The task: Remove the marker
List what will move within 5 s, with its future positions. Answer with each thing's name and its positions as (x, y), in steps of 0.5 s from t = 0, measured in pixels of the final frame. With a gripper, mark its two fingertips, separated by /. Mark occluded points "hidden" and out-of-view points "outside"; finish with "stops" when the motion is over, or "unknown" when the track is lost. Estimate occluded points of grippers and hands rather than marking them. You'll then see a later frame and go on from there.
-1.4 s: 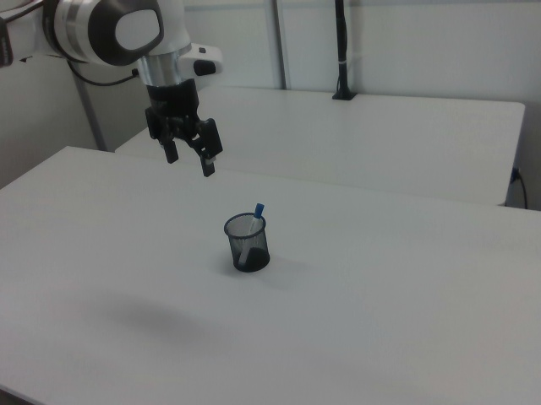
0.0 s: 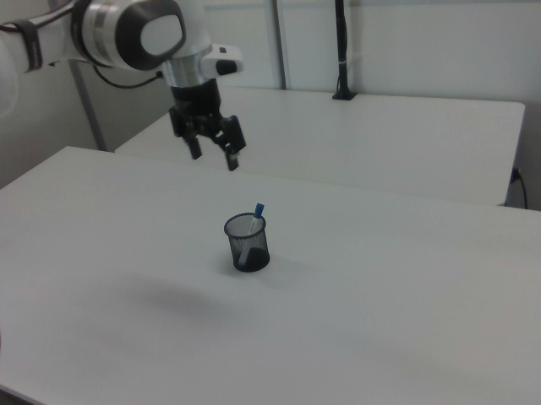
white marker with blue cap: (251, 235) (251, 235) (251, 235) (251, 235) (251, 235) (250, 235) (247, 237) (249, 225) (255, 206) (228, 219) (187, 247)
gripper: (234, 168)/(200, 158) (257, 176)/(226, 165) (267, 183)/(242, 167) (275, 199)/(252, 183) (274, 205)/(253, 192) (268, 210)/(252, 202) (263, 212)/(256, 209) (259, 207)/(254, 205) (270, 181)/(265, 179) (256, 176)/(249, 173) (200, 221)/(193, 218)

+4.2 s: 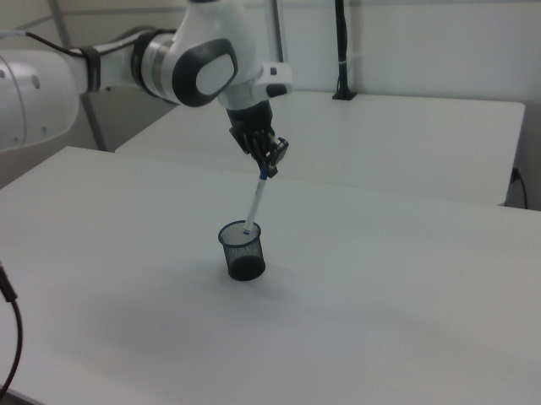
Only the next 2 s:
white marker with blue cap: (256, 201) (215, 228) (174, 255) (156, 276) (157, 286)
gripper: (273, 175)/(267, 172) (235, 190)/(228, 187) (191, 230)/(184, 228) (164, 264)/(157, 263) (184, 263)/(165, 260)

